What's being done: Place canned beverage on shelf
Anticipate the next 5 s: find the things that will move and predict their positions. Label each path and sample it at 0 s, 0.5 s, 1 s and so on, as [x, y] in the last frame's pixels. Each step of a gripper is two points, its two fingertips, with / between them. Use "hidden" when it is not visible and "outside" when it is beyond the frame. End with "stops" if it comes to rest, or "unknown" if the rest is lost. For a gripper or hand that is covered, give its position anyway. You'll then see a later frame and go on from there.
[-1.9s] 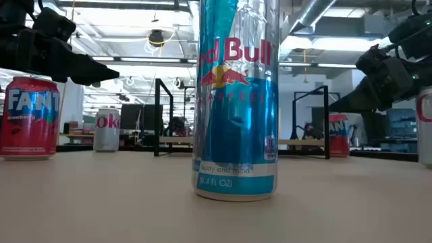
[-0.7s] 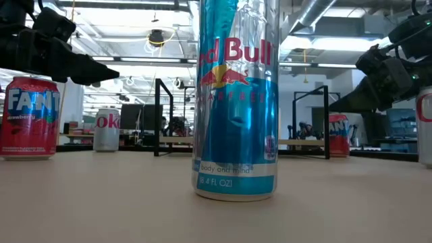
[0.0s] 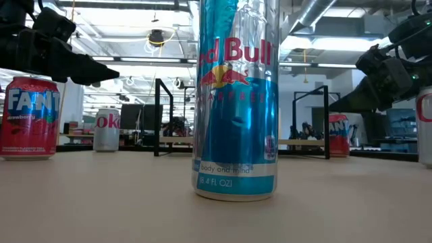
robot's left gripper: [117, 75]/[105, 71] [117, 75]/[105, 71] [118, 76]/[108, 68] [120, 58]/[117, 45] [118, 40]/[114, 24] [119, 36]/[114, 22] [122, 43]/[118, 30] [123, 45]/[118, 32] [123, 47]/[119, 33] [124, 49]/[119, 36] [124, 50]/[119, 38]
robot's right gripper: [331, 110]/[330, 111] [331, 110]/[330, 111] [331, 110]/[330, 111] [322, 69]/[321, 71] [312, 16]/[310, 19] [272, 2]/[264, 13] [240, 21]/[230, 33] [221, 57]/[221, 69] [219, 83]/[221, 89] [225, 91]/[227, 96] [239, 63]/[236, 68]

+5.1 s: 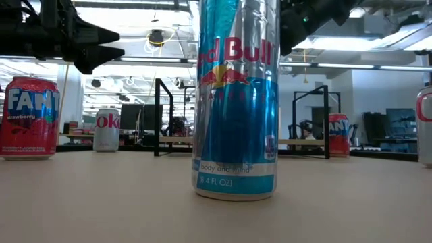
blue and silver Red Bull can: hidden [273, 105] [281, 113] [282, 113] [283, 113] [283, 113] [283, 113] [284, 114] stops
robot's right gripper: [244, 62]/[241, 65] [266, 87]/[265, 89] [274, 95]/[272, 97] [268, 82]/[270, 89] [268, 80]/[279, 83] [272, 86]/[284, 87] [273, 96]/[286, 97] [275, 98]/[284, 98] [279, 98]/[281, 99] [282, 98]/[282, 99] [278, 94]/[278, 95]

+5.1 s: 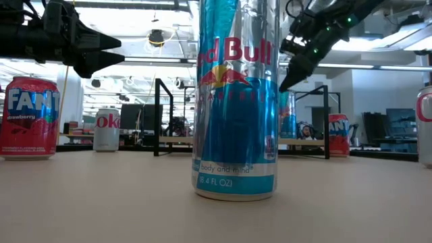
robot's right gripper: [276, 90]/[276, 90] [285, 72]/[281, 78] [288, 87]/[288, 87] [288, 101]/[288, 101] [286, 114]/[286, 114] [285, 114]/[285, 114] [289, 115]/[289, 115] [289, 115]/[289, 115] [287, 114]/[287, 114] [279, 107]/[279, 107] [276, 62]/[276, 62]

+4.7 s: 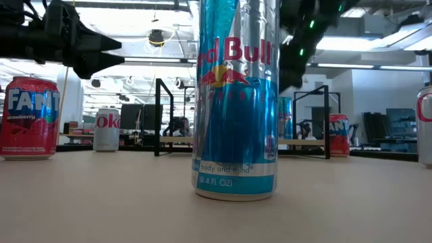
robot's left gripper: [124, 57]/[121, 45] [124, 53]/[119, 39] [124, 54]/[119, 40] [124, 52]/[119, 39] [124, 51]/[113, 40] [124, 49]/[114, 40] stops
robot's right gripper: [274, 92]/[275, 92] [275, 38]/[274, 38] outside outside outside outside/[228, 4] outside/[230, 4] outside outside/[232, 13] outside/[221, 37] outside/[232, 33]

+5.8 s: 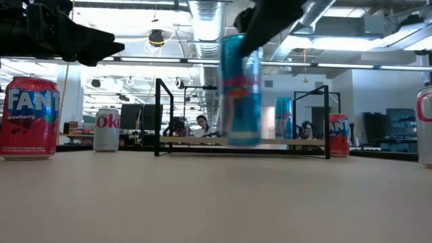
blue and silver Red Bull can: [241, 90] [236, 91] [237, 91] [238, 90] [239, 114] [235, 115] [235, 115] [235, 115] [239, 112] [258, 101] [271, 101]
robot's left gripper: [123, 46]/[114, 39] [123, 46]/[114, 39] [123, 46]/[114, 39] [123, 46]/[114, 39] [123, 45]/[114, 39] [123, 45]/[114, 40] [123, 45]/[114, 40] [123, 46]/[114, 42] [123, 46]/[114, 42] [123, 59]/[113, 51] [119, 83]/[110, 70]
robot's right gripper: [242, 51]/[231, 62] [237, 50]/[229, 65] [237, 50]/[229, 66] [238, 49]/[229, 65] [235, 50]/[228, 66] [220, 26]/[233, 49] [235, 37]/[246, 52] [230, 62]/[240, 75] [234, 69]/[242, 79] [268, 46]/[266, 54] [287, 51]/[285, 55]

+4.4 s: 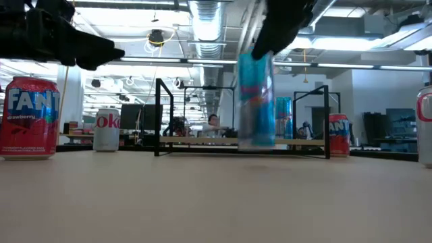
blue and silver Red Bull can: [256, 101] [269, 101] [282, 101] [289, 109] [289, 114] [290, 115] stops
robot's left gripper: [124, 53]/[114, 46] [120, 81]/[110, 68] [119, 84]/[111, 69] [117, 91]/[110, 75] [117, 90]/[111, 73] [117, 91]/[111, 74] [117, 91]/[112, 75] [117, 91]/[112, 75] [117, 91]/[112, 75] [114, 56]/[97, 35] [101, 41]/[78, 18]
robot's right gripper: [258, 55]/[258, 62] [286, 45]/[284, 50] [285, 74]/[284, 78] [289, 92]/[288, 95] [288, 96]/[286, 98] [293, 98]/[292, 100] [296, 98]/[294, 100] [296, 98]/[295, 100] [280, 51]/[282, 58] outside/[264, 7] outside/[250, 11]

